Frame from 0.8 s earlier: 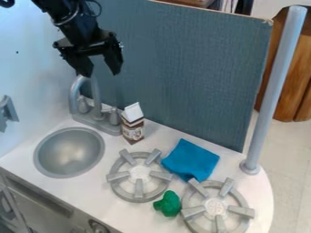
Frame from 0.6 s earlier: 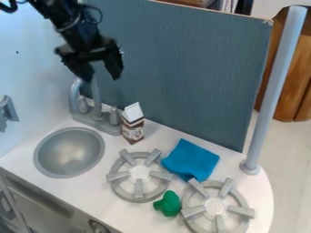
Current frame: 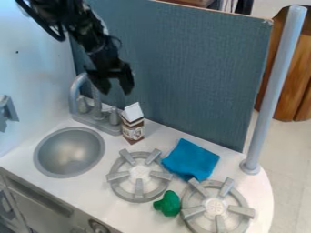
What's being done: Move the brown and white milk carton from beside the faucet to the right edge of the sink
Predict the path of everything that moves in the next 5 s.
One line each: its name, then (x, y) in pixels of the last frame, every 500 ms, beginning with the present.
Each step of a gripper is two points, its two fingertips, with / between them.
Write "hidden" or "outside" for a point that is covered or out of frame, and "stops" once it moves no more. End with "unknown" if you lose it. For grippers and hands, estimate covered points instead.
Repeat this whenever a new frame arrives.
black robot gripper: (105, 93)/(127, 93) (129, 97)/(147, 104) (139, 101)/(157, 110) (141, 106)/(160, 114) (135, 107)/(153, 115) (129, 100)/(147, 109) (125, 93)/(143, 101) (120, 89)/(137, 97) (117, 94)/(133, 103) (118, 98)/(133, 107) (123, 105)/(138, 115)

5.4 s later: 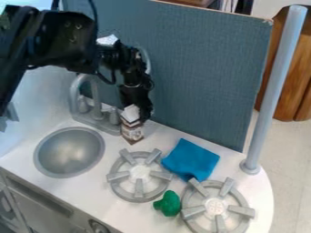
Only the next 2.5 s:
brown and white milk carton: (132, 124) (132, 124) (128, 121) (124, 119) (107, 127) (98, 144)
black robot gripper: (127, 111)/(143, 122) (126, 111)/(142, 120) (120, 107)/(137, 116) (114, 103)/(132, 112) (98, 112)/(116, 122) (91, 129)/(109, 139)

